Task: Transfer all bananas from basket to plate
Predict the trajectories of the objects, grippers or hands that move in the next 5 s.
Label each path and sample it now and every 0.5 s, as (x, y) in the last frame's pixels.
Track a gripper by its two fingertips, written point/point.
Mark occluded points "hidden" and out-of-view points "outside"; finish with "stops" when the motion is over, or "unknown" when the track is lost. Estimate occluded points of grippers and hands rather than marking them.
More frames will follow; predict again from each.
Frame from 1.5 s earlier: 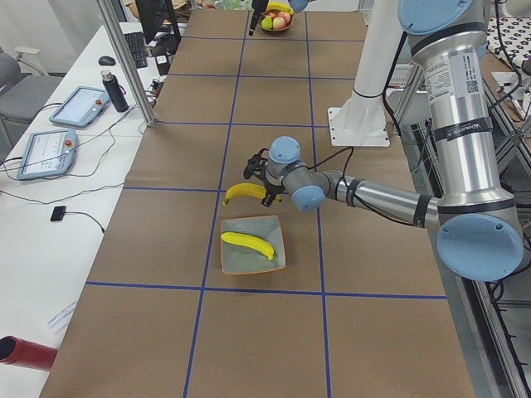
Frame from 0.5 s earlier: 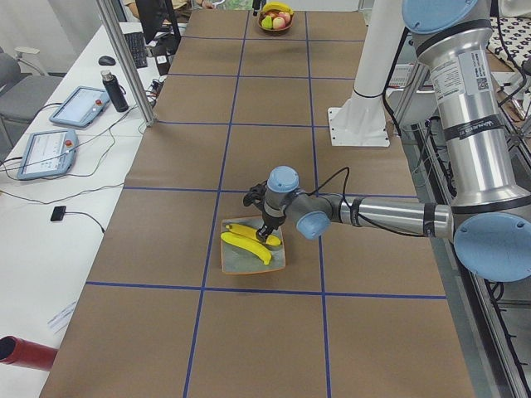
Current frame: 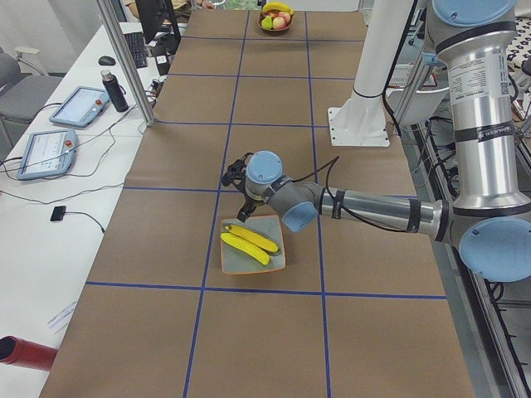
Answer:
yellow banana: (276, 7) (276, 7) (276, 7) (276, 7) (276, 7) (276, 7) (275, 6) (269, 2) hidden hidden (239, 2)
robot's left gripper: (246, 217)/(262, 196) (236, 196)/(251, 175) (235, 193)/(251, 173) (235, 191)/(251, 170) (236, 188)/(252, 168) (236, 187)/(252, 167) (236, 187)/(252, 167) (236, 188)/(252, 167) (233, 180)/(248, 159) (232, 146)/(244, 124) (245, 104)/(256, 82)
robot's right gripper: (260, 6)/outside (268, 5)/outside (273, 3)/outside (274, 6)/outside (276, 7)/(279, 1) (278, 8)/(279, 4) (277, 7)/(278, 4) (271, 2)/outside outside outside outside

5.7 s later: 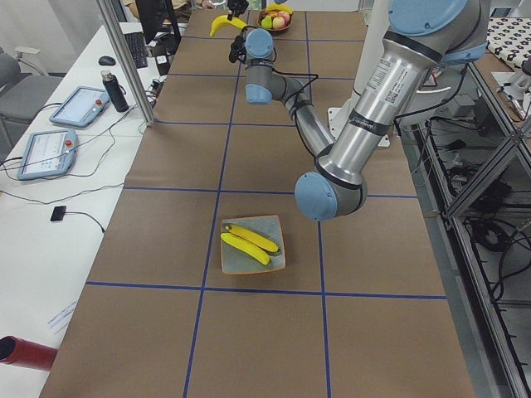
yellow banana: (227, 22) (235, 44) (242, 64) (244, 66) (246, 68) (247, 68) (248, 73) (250, 79) (248, 93) (244, 128) (242, 167)
robot's left gripper: (257, 82)/(265, 61) (261, 81)/(269, 59) (263, 81)/(271, 60) (265, 82)/(273, 61) (265, 80)/(273, 61) (266, 80)/(271, 64) (266, 77)/(269, 68) (265, 78)/(268, 70) (262, 95)/(265, 87) (257, 130)/(261, 123) (257, 175)/(263, 169)
robot's right gripper: (230, 20)/(235, 22) (240, 47)/(244, 49) (248, 61)/(252, 64) (251, 62)/(255, 65) (254, 66)/(258, 68) (255, 65)/(259, 68) (256, 64)/(259, 67) (250, 58)/(256, 62) (235, 39)/(244, 39) (239, 31)/(245, 25) (249, 13)/(251, 6)

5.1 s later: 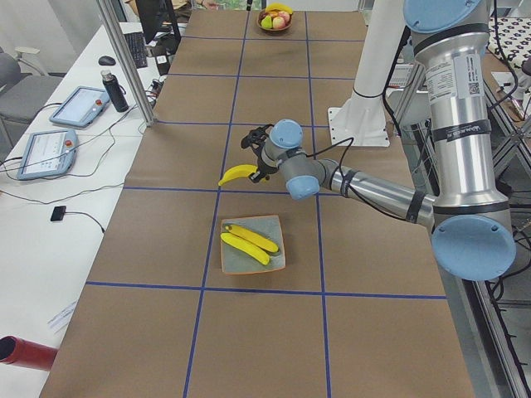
yellow banana: (241, 172) (244, 210) (248, 219) (252, 225) stops
robot's left gripper: (257, 180)/(264, 174) (258, 219)/(266, 215) (255, 234)/(267, 230) (247, 223)/(268, 212) (236, 202)/(256, 187) stops
robot's right gripper: (250, 11)/(251, 4) (256, 1)/outside outside outside outside (275, 4)/outside (279, 7)/(278, 2) (279, 6)/outside (278, 7)/(279, 1) (278, 10)/(279, 3) (278, 11)/(278, 6)

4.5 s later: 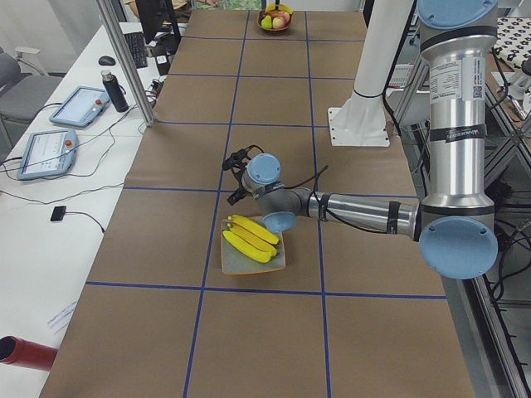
yellow banana: (279, 9) (279, 9) (274, 4) hidden hidden hidden (237, 7) (235, 26) (243, 44) (251, 56) (255, 62)
robot's left gripper: (235, 199)/(254, 185) (235, 199)/(254, 184) (235, 199)/(254, 184) (233, 193)/(251, 177) (226, 159)/(239, 140) (232, 122)/(241, 101) (249, 95)/(255, 74) (260, 81)/(266, 60) (270, 76)/(277, 55) (277, 76)/(284, 55) (278, 75)/(284, 57)
robot's right gripper: (278, 10)/(279, 3) (278, 11)/(278, 6) (275, 7)/(274, 3) outside outside outside (234, 6)/(239, 7) (232, 30)/(238, 31) (243, 50)/(248, 50) (252, 61)/(256, 61) (260, 63)/(263, 64)

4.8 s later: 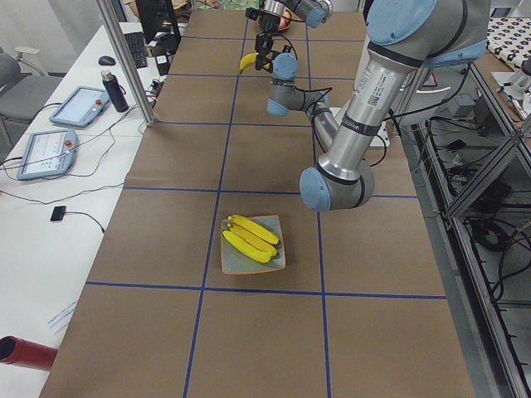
yellow banana: (256, 60) (255, 65) (254, 71) (249, 93) (242, 130) (244, 161) (251, 190) (258, 216) (265, 227) stops
robot's left gripper: (278, 76)/(285, 55) (280, 70)/(283, 61) (279, 74)/(281, 65) (272, 96)/(275, 88) (262, 143)/(267, 135) (260, 184)/(268, 178) (271, 221)/(279, 216) (269, 236)/(278, 232) (260, 235)/(280, 225) (248, 228)/(267, 214) (239, 238)/(255, 217)
robot's right gripper: (258, 63)/(261, 64) (261, 64)/(264, 64) (258, 58)/(263, 59) (245, 42)/(252, 43) (246, 39)/(252, 35) (250, 30)/(252, 22) (254, 21)/(255, 11) (255, 19)/(255, 8) (255, 18)/(255, 7) (255, 16)/(256, 6) (259, 14)/(260, 5)

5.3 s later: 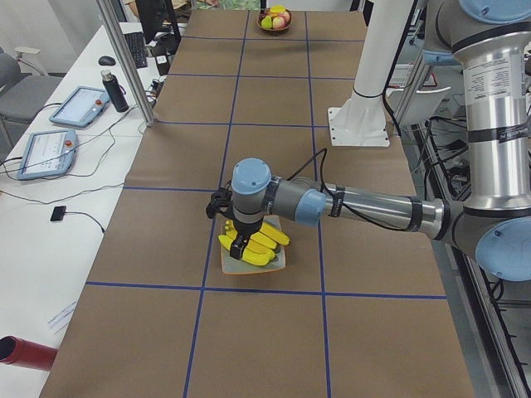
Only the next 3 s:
robot's left gripper: (239, 255)/(252, 231) (242, 268)/(252, 241) (245, 275)/(253, 247) (246, 276)/(254, 249) (248, 279)/(256, 251) (251, 280)/(258, 252) (253, 282)/(261, 254)
robot's right gripper: (264, 14)/(264, 6) (273, 12)/(272, 4) (278, 10)/(278, 3) stops

